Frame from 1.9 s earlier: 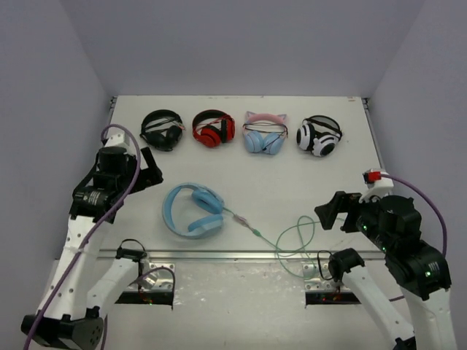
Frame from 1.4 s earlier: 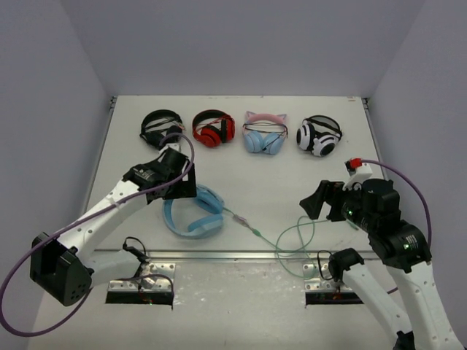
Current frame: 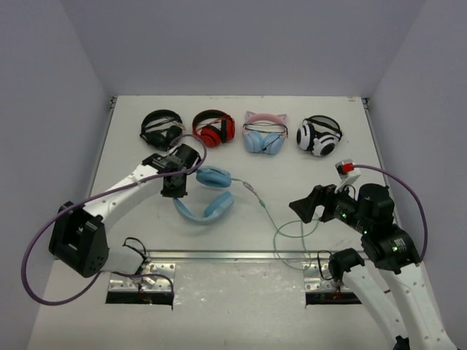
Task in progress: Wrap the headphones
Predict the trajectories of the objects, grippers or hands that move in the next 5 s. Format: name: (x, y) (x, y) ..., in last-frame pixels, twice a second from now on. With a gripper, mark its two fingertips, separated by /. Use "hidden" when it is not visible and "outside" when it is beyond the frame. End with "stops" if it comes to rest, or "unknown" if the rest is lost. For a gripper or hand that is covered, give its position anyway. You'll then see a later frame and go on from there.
light blue headphones: (204, 194) (209, 168) (215, 155) (212, 159) (216, 175) (227, 184) (231, 185) (230, 185) (229, 185) (229, 186) (230, 189)
green headphone cable: (289, 228) (275, 210) (270, 200) (278, 195) (287, 193) (289, 202) (287, 211) (287, 215) (286, 219) (285, 221) (283, 218)
robot's left gripper: (174, 196)/(175, 196) (172, 167)/(174, 167) (178, 155)/(180, 155) (168, 148)/(170, 148) (183, 166)/(185, 167) (198, 179)/(199, 179) (204, 170)/(205, 171) (190, 167)/(192, 167) (192, 177)/(194, 178) (205, 172)/(207, 173) (204, 177)/(205, 177)
robot's right gripper: (291, 204)/(311, 197) (269, 194)/(283, 183) (253, 196)/(258, 188) (267, 187)/(267, 187) (299, 149)/(299, 149) (267, 181)/(267, 181) (251, 206)/(251, 206) (267, 193)/(267, 193) (271, 174)/(271, 174) (240, 179)/(240, 179) (241, 177)/(241, 177)

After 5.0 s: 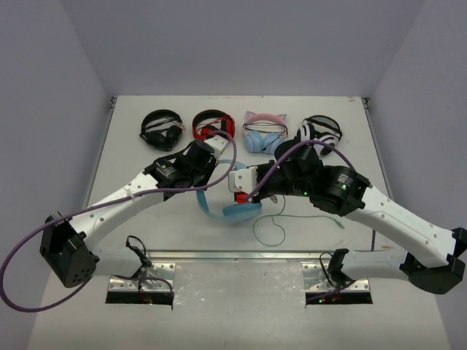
light blue headphones: (230, 190) (228, 187) (232, 190) (234, 194) (235, 185) (236, 172) (234, 152) (219, 112) (203, 73) (200, 85) (209, 127)
green headphone cable: (282, 218) (285, 220) (281, 216) (278, 212) (274, 209) (272, 197) (269, 184) (257, 161) (246, 139) (223, 138) (230, 173)
robot's left gripper: (204, 176)/(205, 177) (202, 175)/(203, 176) (209, 174)/(210, 175) (208, 177)/(209, 178) (205, 170)/(207, 171) (192, 153)/(194, 154) (203, 143)/(205, 144) (181, 124)/(184, 124) (169, 88)/(171, 87) (157, 97)/(159, 96) (168, 128)/(170, 128)
robot's right gripper: (241, 177)/(241, 177) (246, 192)/(246, 192) (237, 174)/(237, 174) (243, 156)/(243, 156) (255, 151)/(255, 151) (259, 143)/(259, 143) (254, 133)/(255, 131) (239, 146)/(240, 142) (226, 170)/(226, 170) (210, 196)/(210, 196) (206, 183)/(206, 183)

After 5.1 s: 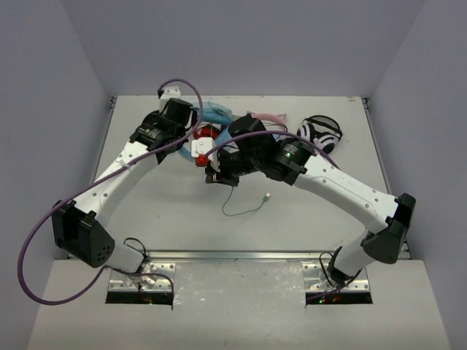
light blue headphones: (210, 133) (211, 174) (225, 183) (233, 183) (235, 185) (231, 183) (230, 174) (223, 140) (215, 105) (199, 91) (205, 114)
green headphone cable: (231, 179) (238, 179) (243, 183) (247, 178) (248, 179) (250, 180) (245, 172) (234, 147) (229, 126) (213, 126) (217, 142)
robot's left gripper: (172, 134)/(174, 134) (180, 168)/(182, 168) (197, 174)/(198, 174) (205, 174)/(206, 174) (204, 170)/(206, 170) (202, 167)/(205, 169) (202, 153)/(204, 155) (176, 118)/(179, 119) (168, 100)/(170, 100) (155, 96)/(157, 95) (153, 103)/(155, 102)
robot's right gripper: (207, 182)/(207, 182) (228, 167)/(228, 167) (226, 151)/(226, 151) (235, 139)/(235, 139) (236, 146)/(236, 146) (234, 154)/(234, 154) (232, 154)/(232, 152) (218, 154)/(218, 154) (216, 178)/(216, 178) (216, 210)/(216, 210) (220, 216)/(220, 216)

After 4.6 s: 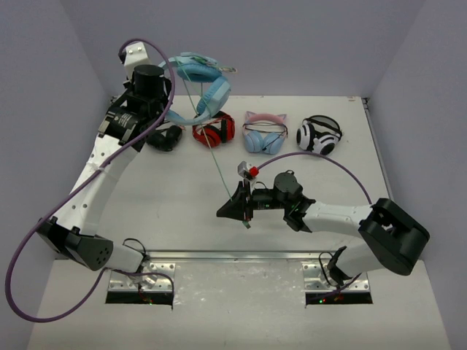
light blue headphones: (196, 87) (208, 124) (220, 161) (231, 191) (234, 193) (236, 195) (239, 189) (241, 181) (243, 188) (243, 204) (244, 221)
green headphone cable: (211, 124) (219, 149) (228, 173) (237, 194) (240, 194) (243, 194) (247, 189) (249, 181) (251, 186) (251, 202) (252, 218)
robot's left gripper: (152, 93)/(155, 92) (155, 108)/(157, 108) (194, 145)/(196, 145) (203, 174)/(204, 174) (211, 179)/(212, 179) (211, 175)/(213, 176) (215, 167)/(216, 168) (217, 151)/(218, 152) (225, 164)/(226, 165) (242, 186)/(243, 187) (239, 195)/(239, 196)
robot's right gripper: (216, 214)/(216, 214) (219, 214)/(219, 214) (231, 174)/(231, 174) (246, 159)/(246, 159) (247, 155)/(248, 151) (253, 152)/(255, 148) (255, 164)/(258, 154) (274, 155)/(291, 147) (284, 130)/(304, 133) (252, 164)/(265, 159) (255, 186)/(265, 180)

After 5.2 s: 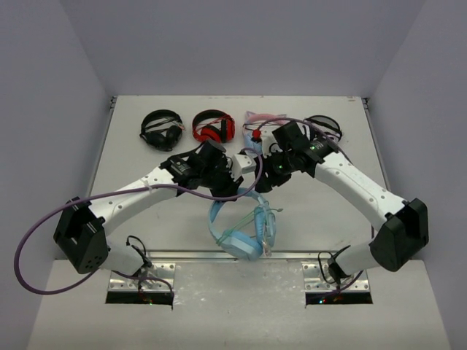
light blue headphones: (243, 224) (247, 222) (245, 224) (246, 218) (247, 211) (245, 204) (243, 198) (230, 193) (210, 177) stops
green headphone cable: (252, 222) (255, 219) (255, 221) (255, 216) (254, 211) (251, 205) (247, 202) (232, 197) (211, 179) (208, 176) (208, 181)
robot's left gripper: (237, 197)/(237, 198) (241, 193)/(241, 194) (243, 194)/(243, 195) (246, 185)/(247, 187) (249, 183)/(250, 185) (245, 161)/(249, 170) (240, 145)/(249, 155) (156, 123)/(185, 117) (140, 167)/(168, 162) stops
robot's right gripper: (256, 192)/(265, 186) (259, 180)/(272, 174) (258, 178)/(270, 174) (257, 196)/(266, 192) (262, 195)/(263, 194) (259, 185)/(261, 185) (258, 183)/(260, 183) (250, 185)/(252, 184) (230, 168)/(232, 168) (229, 168)/(233, 168) (217, 162)/(236, 160)

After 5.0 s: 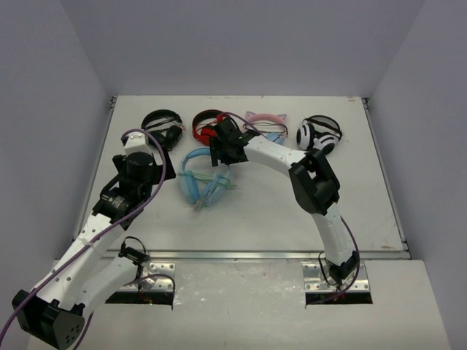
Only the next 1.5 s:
robot's left gripper: (139, 168)/(167, 162) (138, 168)/(166, 162) (117, 174)/(144, 161) (89, 178)/(114, 157)
robot's right gripper: (217, 162)/(236, 159) (220, 158)/(243, 154) (228, 139)/(252, 133) (302, 175)/(332, 168)

